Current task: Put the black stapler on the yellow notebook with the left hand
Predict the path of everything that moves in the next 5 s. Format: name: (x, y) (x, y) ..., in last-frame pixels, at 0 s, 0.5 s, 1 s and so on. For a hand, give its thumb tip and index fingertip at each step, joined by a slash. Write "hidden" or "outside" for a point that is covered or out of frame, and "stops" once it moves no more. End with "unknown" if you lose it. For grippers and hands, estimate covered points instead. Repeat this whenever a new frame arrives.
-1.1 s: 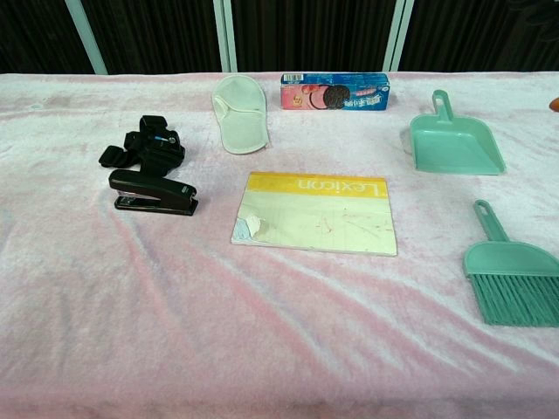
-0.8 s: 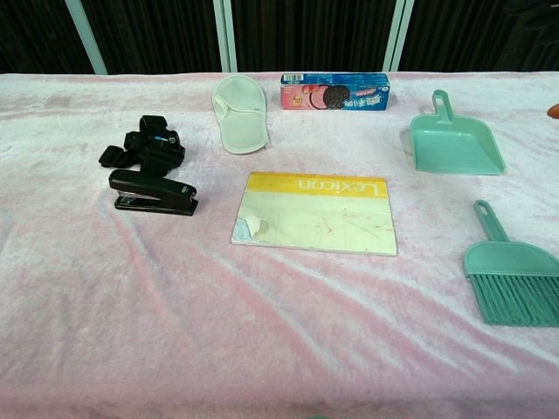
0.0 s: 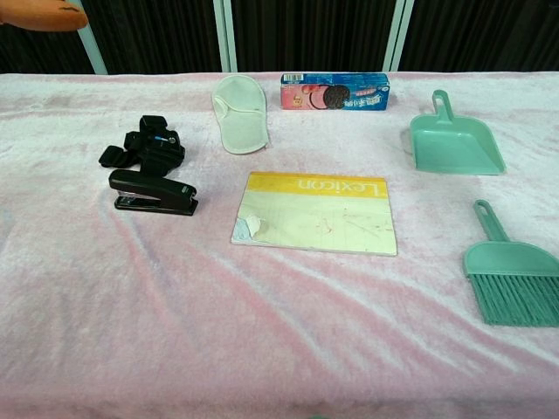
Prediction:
black stapler: (154, 193) (154, 193) (154, 193) (154, 193) (154, 193) (155, 191) (169, 177) (218, 158) (281, 174) (311, 183) (328, 185)
left robot hand: (86, 19)/(131, 0) (100, 58)/(144, 0) (80, 128)/(120, 54) (82, 170)/(117, 123) (117, 193)/(149, 160) (144, 195)/(166, 169) (160, 181)/(179, 158) (209, 163)/(226, 142) (274, 178)/(288, 158) (306, 186)/(317, 167) (315, 198)/(337, 158)

